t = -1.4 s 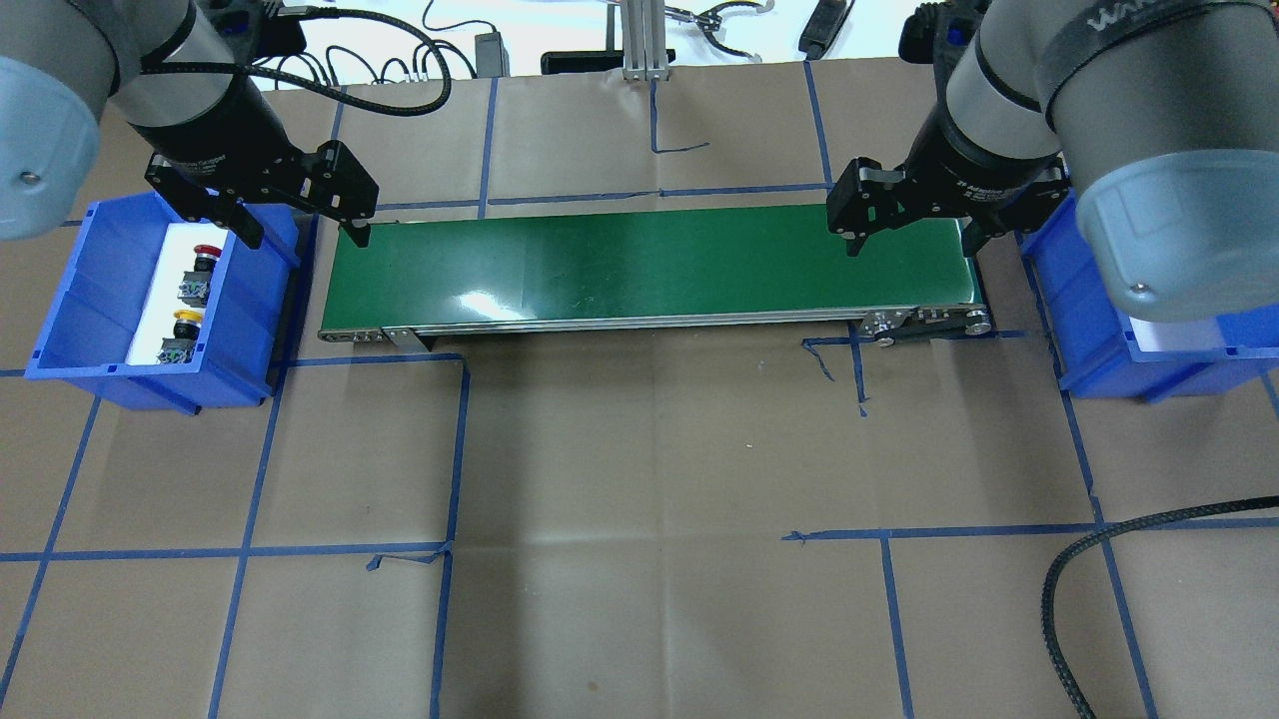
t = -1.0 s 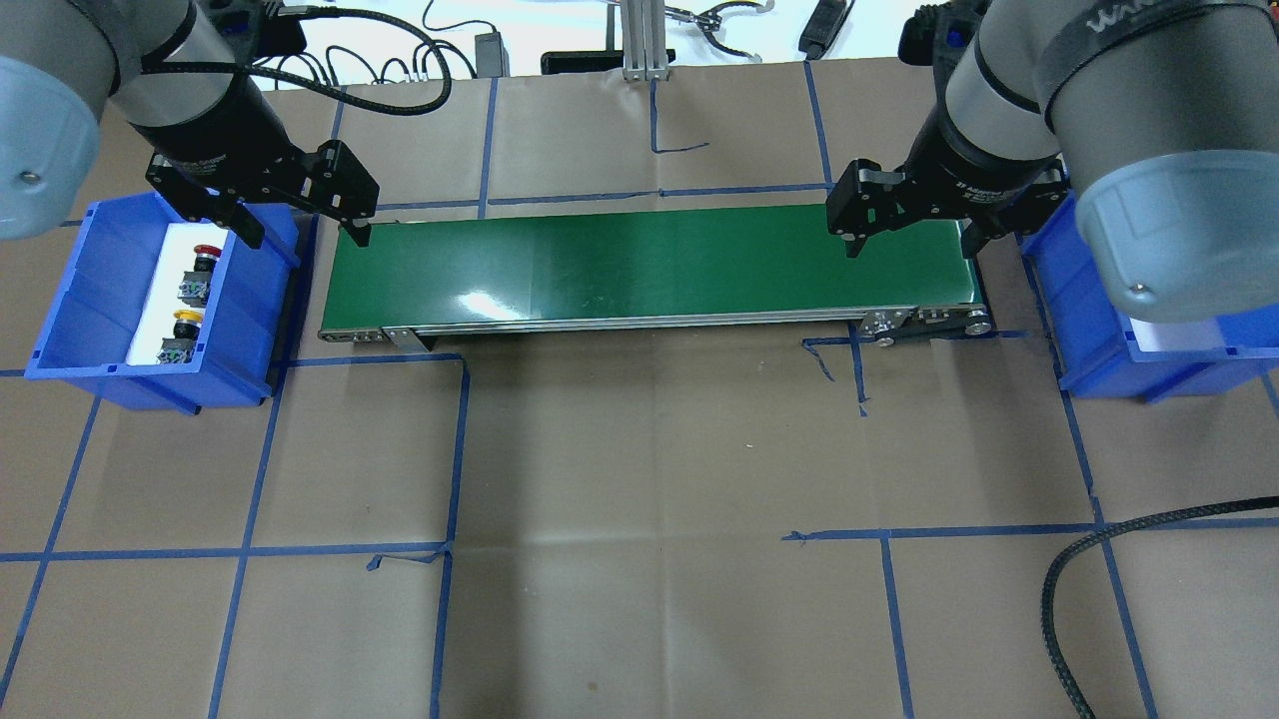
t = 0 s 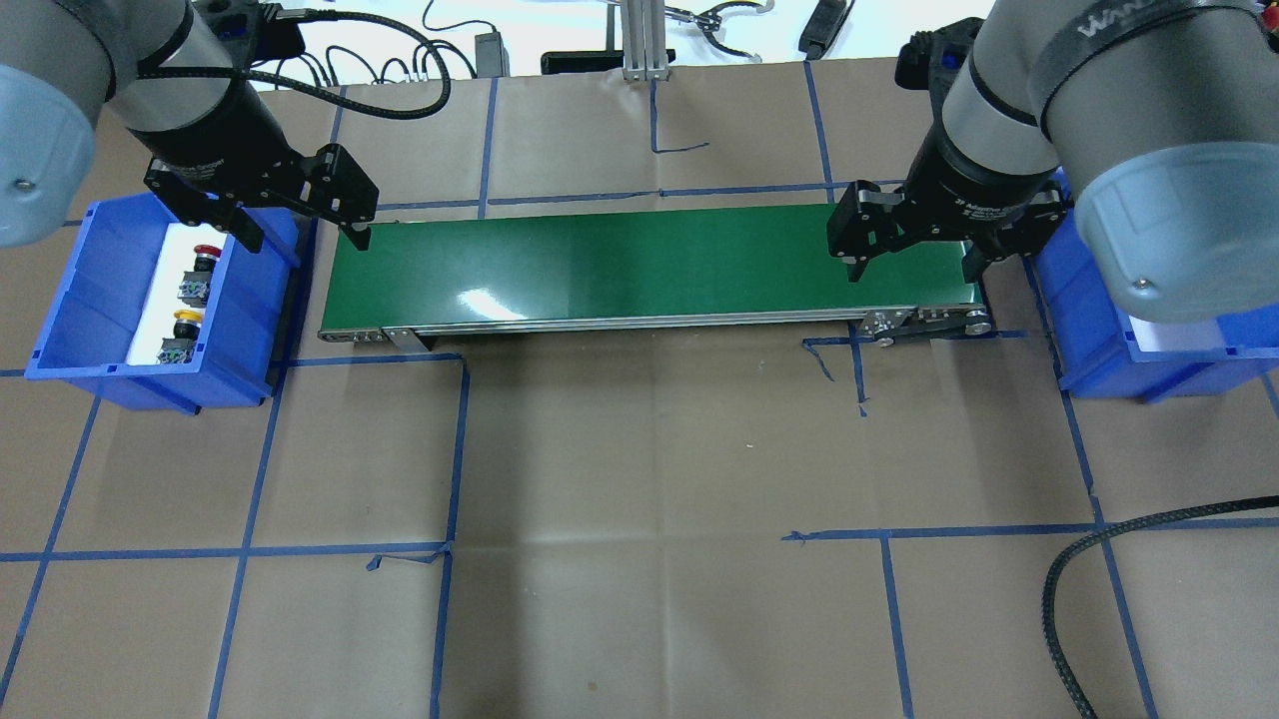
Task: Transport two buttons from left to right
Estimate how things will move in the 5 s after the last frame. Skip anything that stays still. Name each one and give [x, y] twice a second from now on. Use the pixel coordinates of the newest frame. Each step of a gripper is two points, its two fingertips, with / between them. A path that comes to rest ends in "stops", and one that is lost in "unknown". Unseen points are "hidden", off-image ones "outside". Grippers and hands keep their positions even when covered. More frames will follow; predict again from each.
yellow-capped push button: [180, 336] [180, 336] [180, 336] [180, 336] [180, 336] [180, 336] [179, 336] [175, 336] [165, 331] [144, 311] [130, 284]
robot's left gripper: [259, 241]/[357, 238] [153, 237]/[250, 229] [41, 251]/[131, 241] [40, 263]/[119, 260] [70, 293]/[142, 291] [122, 333]/[189, 331] [141, 347]/[206, 345] [148, 348]/[208, 345] [161, 340]/[190, 339] [121, 318]/[152, 317] [72, 294]/[107, 293]

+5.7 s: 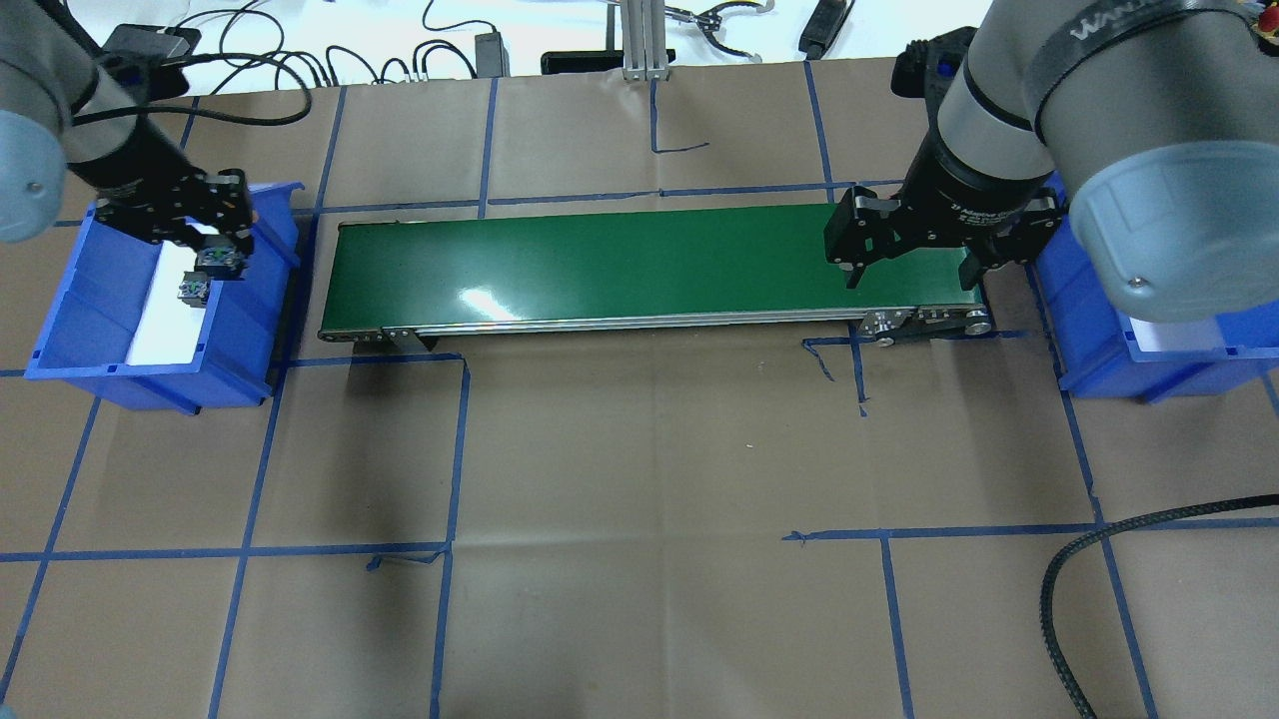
yellow-capped push button: [224, 244] [375, 255] [429, 264] [443, 274] [458, 274] [477, 271] [501, 267] [519, 266] [534, 265] [557, 263] [576, 262]
robot's left gripper: [241, 252]/[277, 245] [366, 265]/[398, 257] [418, 272]/[448, 264] [409, 270]/[456, 257] [369, 237]/[443, 216] [318, 215]/[400, 196] [205, 194]/[289, 181] [101, 220]/[181, 212] [86, 243]/[160, 238] [128, 256]/[197, 252] [157, 273]/[222, 269]
robot's right gripper: [854, 277]/[959, 280] [854, 277]/[959, 280] [854, 278]/[959, 280] [854, 278]/[959, 280] [854, 277]/[959, 280] [854, 277]/[960, 279] [854, 277]/[959, 280] [854, 277]/[960, 279] [853, 274]/[958, 277] [843, 258]/[944, 261] [839, 241]/[939, 244]

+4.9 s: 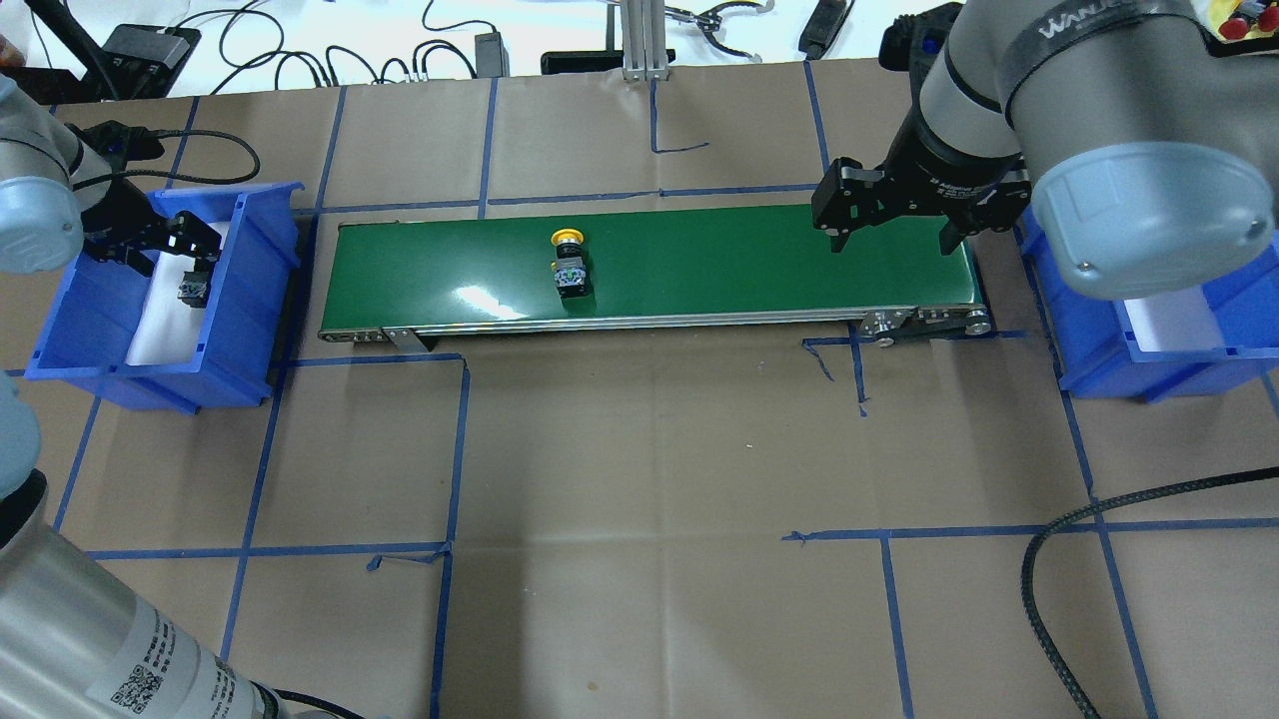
yellow-capped push button: [572, 262] [588, 262] [605, 261] [619, 260] [640, 259] [657, 259] [673, 258] [690, 257] [708, 256] [726, 255] [745, 254]
red-capped push button: [200, 276] [200, 276] [196, 272] [173, 258] [122, 235] [146, 227] [169, 218] [271, 208] [350, 226] [389, 243] [408, 260]
robot's left gripper: [152, 269]/[217, 265] [167, 281]/[229, 277] [187, 281]/[216, 279] [152, 258]/[180, 257] [95, 240]/[128, 238] [98, 237]/[132, 234] [173, 223]/[207, 217] [289, 220]/[323, 212] [361, 241]/[392, 233] [384, 267]/[414, 259] [387, 276]/[419, 267]
robot's right gripper: [839, 242]/[939, 245] [840, 240]/[940, 243] [839, 241]/[939, 244] [839, 241]/[939, 244] [839, 241]/[938, 244] [837, 243]/[936, 246] [836, 244]/[933, 247] [821, 233]/[915, 237] [807, 207]/[896, 211] [804, 214]/[890, 219] [799, 194]/[883, 199]

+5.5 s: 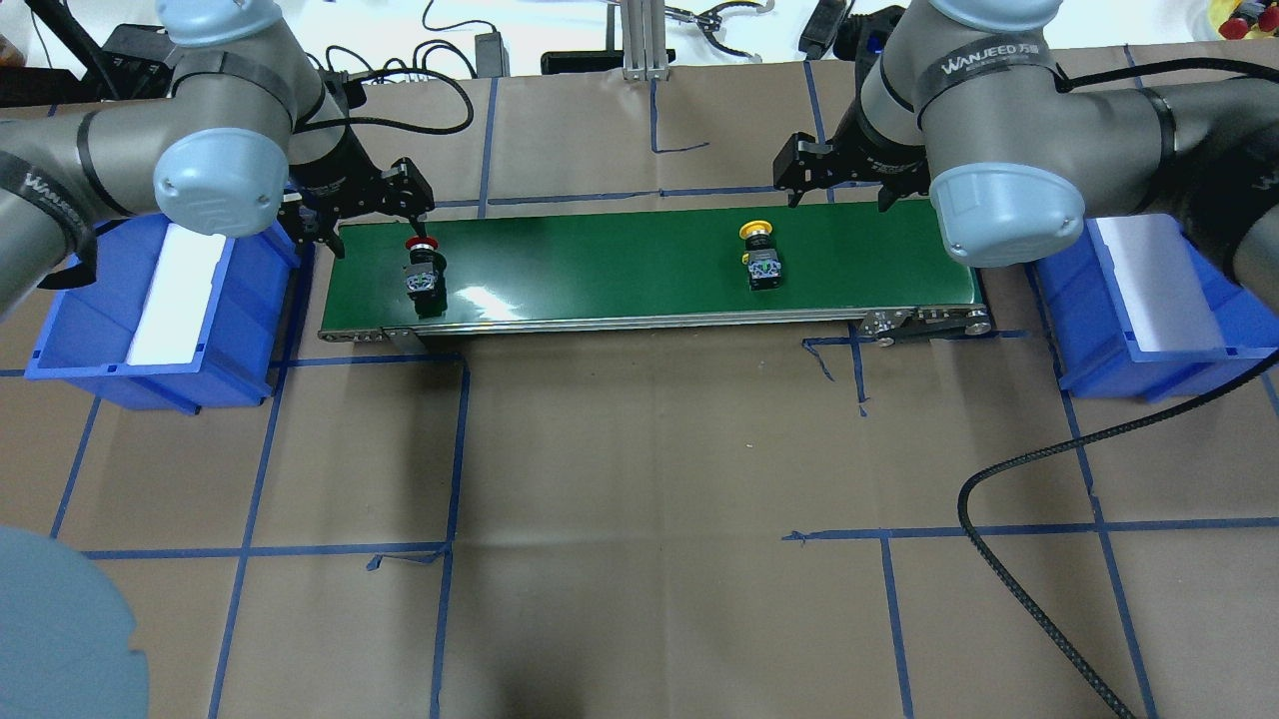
yellow-capped push button: [761, 254] [779, 254] [796, 252] [815, 252] [831, 252] [838, 238] [898, 168] [1073, 134] [1180, 180] [1175, 247] [1158, 286]
red-capped push button: [426, 276] [443, 274] [461, 272] [477, 270] [493, 270] [511, 266] [529, 266] [548, 264] [565, 262] [582, 262] [597, 262]
robot's left gripper: [346, 252]/[420, 233] [316, 240]/[403, 222] [284, 253]/[383, 242] [268, 250]/[369, 242] stops
robot's right gripper: [796, 196]/[879, 201] [792, 171]/[873, 175] [787, 189]/[864, 192] [783, 233]/[855, 237] [787, 259]/[854, 262] [817, 259]/[849, 259] [873, 188]/[908, 188] [1046, 144]/[1085, 140] [1173, 206]/[1208, 198] [1167, 279]/[1196, 271] [1147, 316]/[1174, 308]

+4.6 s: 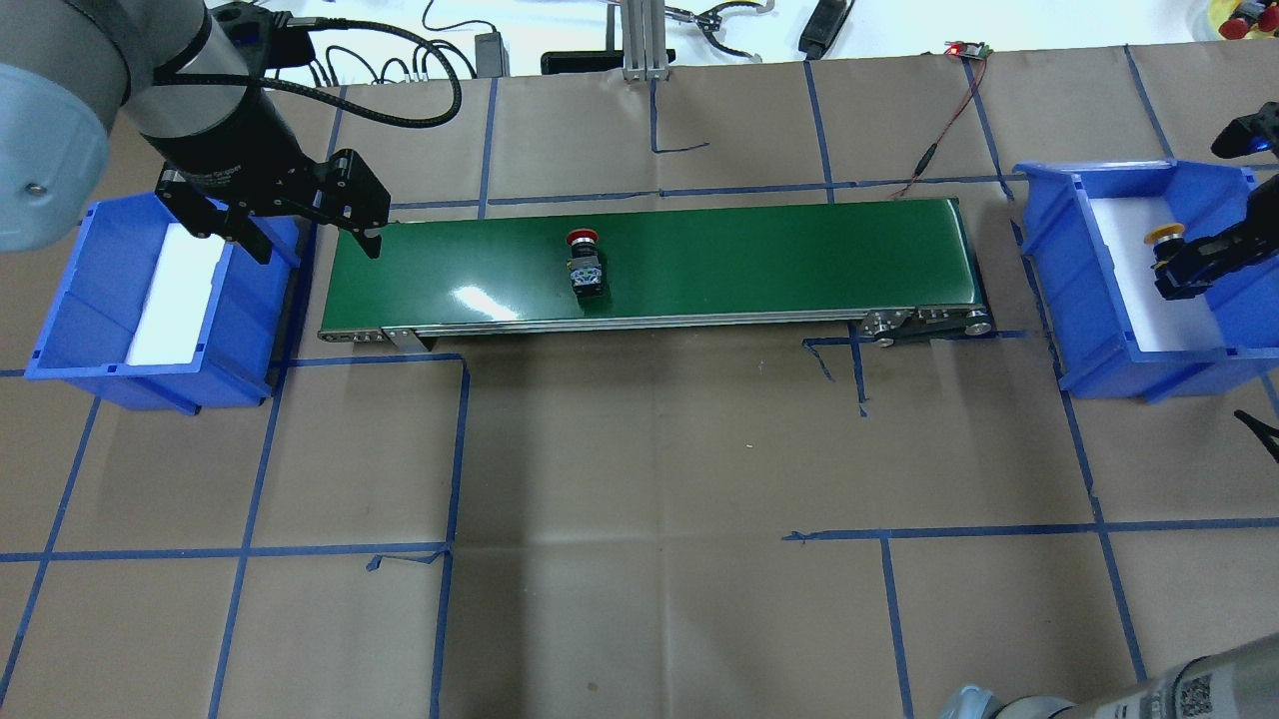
yellow-capped push button: [1173, 260] [1156, 289] [1151, 297] [1146, 306] stops
red-capped push button: [586, 262] [600, 261] [620, 260] [639, 258] [655, 258] [670, 258] [694, 257] [716, 256] [736, 255] [755, 254] [774, 253]
robot's right gripper: [1165, 287]/[1194, 279] [1142, 321]/[1169, 313] [1130, 333]/[1161, 324] [1146, 307]/[1211, 290] [1185, 239]/[1265, 229] [1050, 130]/[1143, 133] [867, 135]/[960, 147] [830, 168]/[918, 177] [818, 177]/[902, 185] [809, 191]/[889, 199] [804, 204]/[882, 212]

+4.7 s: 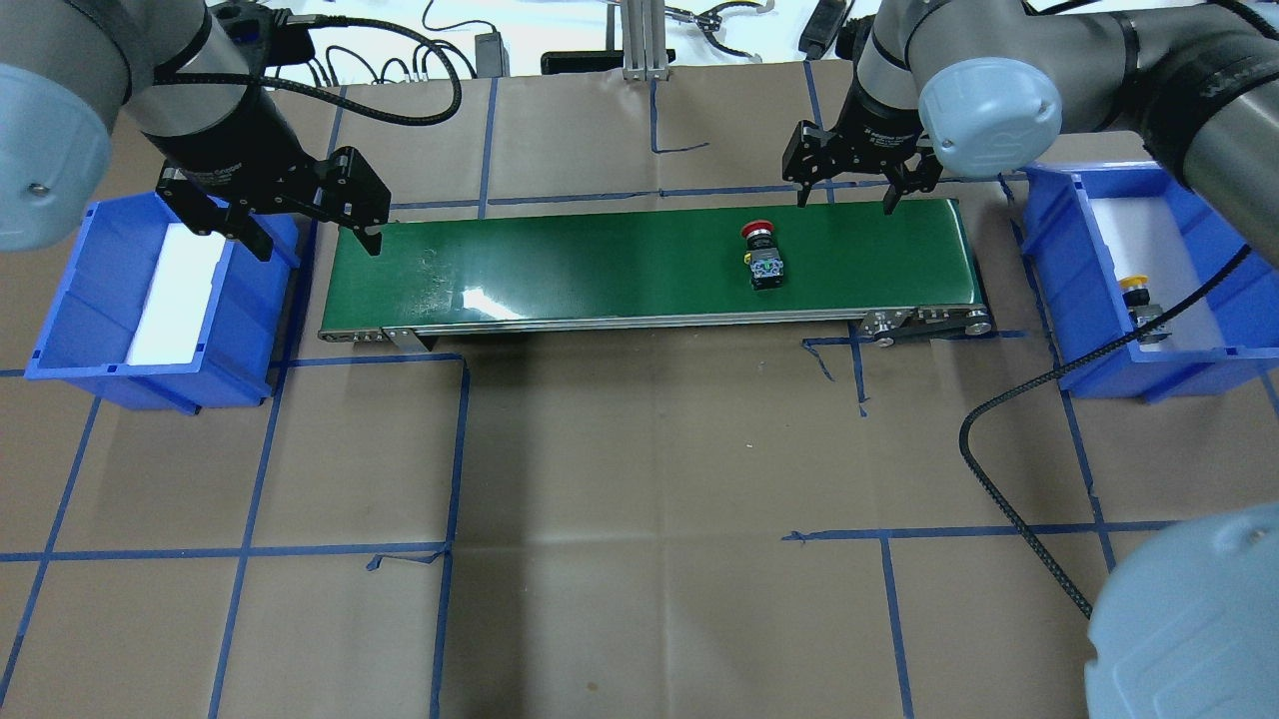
red-capped push button: [763, 254] [783, 252] [802, 252] [821, 251] [839, 250] [855, 251] [931, 221] [1080, 150] [1180, 161] [1160, 200] [1134, 236]
robot's right gripper: [806, 199]/[885, 207] [803, 209]/[880, 217] [801, 232]/[876, 240] [796, 248]/[869, 255] [795, 252]/[863, 256] [825, 266]/[858, 267] [907, 234]/[942, 234] [1066, 150]/[1102, 144] [1158, 175]/[1190, 167] [1130, 220]/[1157, 213] [1113, 251]/[1139, 244]

